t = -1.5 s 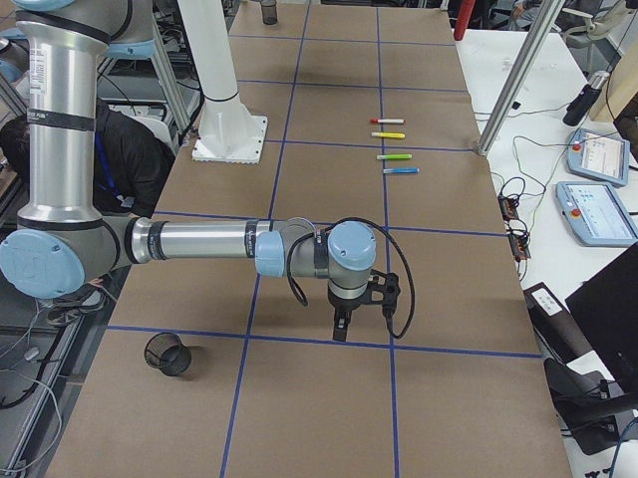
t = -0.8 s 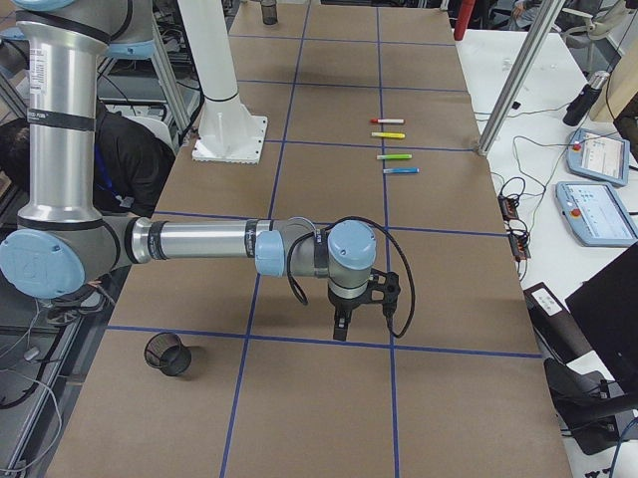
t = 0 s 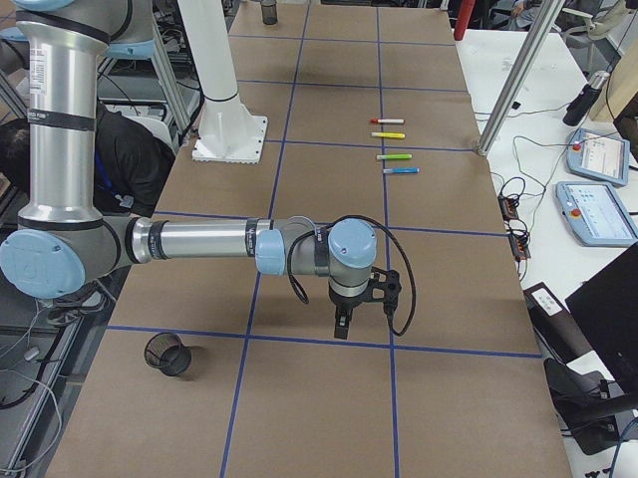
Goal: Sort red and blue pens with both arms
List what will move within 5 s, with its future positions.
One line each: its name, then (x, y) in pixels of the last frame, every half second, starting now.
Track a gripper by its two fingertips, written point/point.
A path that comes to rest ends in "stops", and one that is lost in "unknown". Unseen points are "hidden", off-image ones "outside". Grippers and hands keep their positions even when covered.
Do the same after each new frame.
robot's left gripper: outside/(358, 2) outside/(358, 2) outside/(373, 3) (389, 15)/(385, 24) (391, 49)/(386, 59) (386, 80)/(385, 92) (385, 103)/(384, 115) (379, 113)/(378, 124) (377, 117)/(376, 126) stops
robot's right gripper: (347, 297)/(342, 332) (350, 294)/(346, 329) (369, 273)/(369, 307) (376, 251)/(382, 283) (379, 237)/(386, 267) (377, 232)/(386, 260) (376, 228)/(384, 255) (380, 223)/(389, 248) stops

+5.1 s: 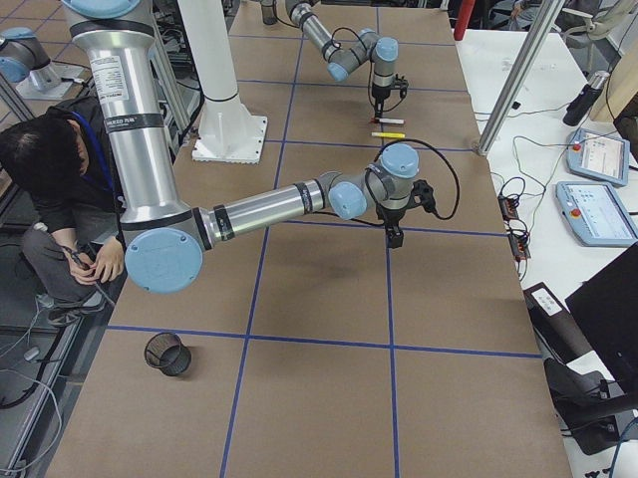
blue pen: (401, 170) (401, 170) (401, 170) (401, 170) (401, 170) (401, 170) (401, 170) (401, 170) (401, 170) (411, 162) (420, 175)
white pen with red cap: (387, 121) (403, 101) (417, 82) (423, 71) (427, 63) (427, 62) (427, 62) (427, 62) (427, 62) (424, 57) hidden
robot's left gripper: (376, 122)/(376, 124) (387, 110)/(387, 112) (405, 86)/(405, 88) (413, 70)/(413, 72) (414, 68)/(415, 70) (415, 68)/(415, 69) (415, 67)/(415, 69) (415, 67)/(415, 69) (415, 67)/(415, 69) (414, 65)/(415, 66) (409, 50)/(410, 51)
robot's right gripper: (382, 220)/(391, 246) (389, 202)/(397, 227) (396, 166)/(402, 188) (396, 148)/(398, 166) (393, 155)/(395, 170) (392, 164)/(394, 176) (389, 168)/(390, 177) (386, 168)/(387, 176) (386, 171)/(386, 174) (395, 162)/(395, 165) (402, 161)/(402, 164)

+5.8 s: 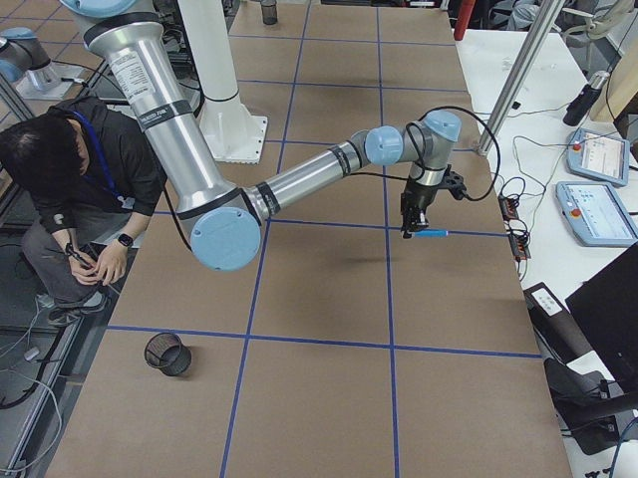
blue pen: (427, 233) (392, 287) (353, 325) (309, 335) (278, 328) (246, 320) (216, 312) (190, 307) (176, 311) (166, 320) (156, 329)
robot's left gripper: (406, 9)/(406, 11) outside/(375, 1) outside outside outside outside outside outside outside stops
robot's right gripper: (405, 232)/(406, 236) (377, 297)/(380, 302) (318, 329)/(319, 335) (281, 319)/(280, 325) (250, 296)/(246, 302) (217, 285)/(213, 291) (202, 291)/(197, 296) (182, 295)/(176, 300) (170, 296)/(164, 301) (161, 306)/(154, 311) (151, 312)/(145, 317)

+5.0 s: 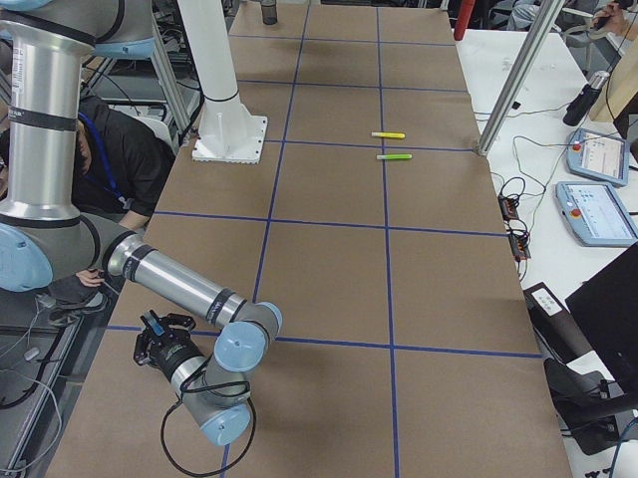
blue pen: (157, 329) (154, 333) (152, 337) (153, 342) (159, 349) (163, 354) stops
robot's right gripper: (151, 312)/(145, 317) (143, 320)/(136, 324) (143, 323)/(136, 328) (149, 323)/(135, 332) (174, 327)/(141, 354) (203, 337)/(174, 370) (240, 346)/(215, 383) (258, 352)/(237, 390) (276, 351)/(256, 390) (280, 350)/(261, 389) (281, 349)/(263, 388)

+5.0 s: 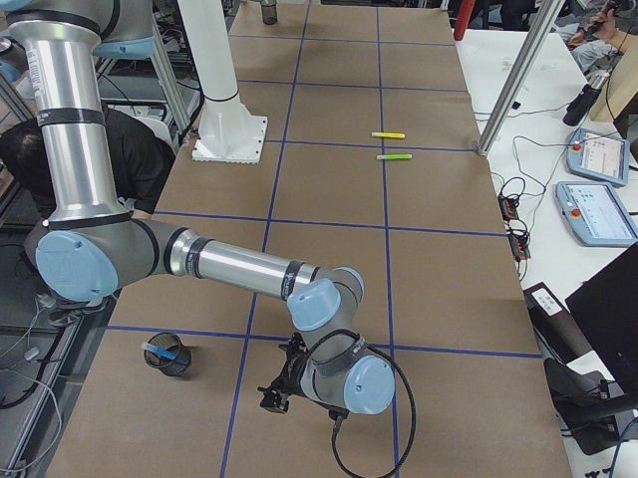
robot's left gripper: outside outside outside outside outside outside outside outside/(363, 1) outside/(357, 1) stops
robot's right gripper: (281, 349)/(263, 388) (284, 346)/(266, 386) (309, 329)/(296, 369) (348, 312)/(346, 351) (380, 302)/(385, 338) (392, 292)/(400, 327) (397, 281)/(400, 316) (392, 280)/(391, 314) (376, 305)/(374, 339) (373, 311)/(371, 345) (374, 310)/(372, 345)

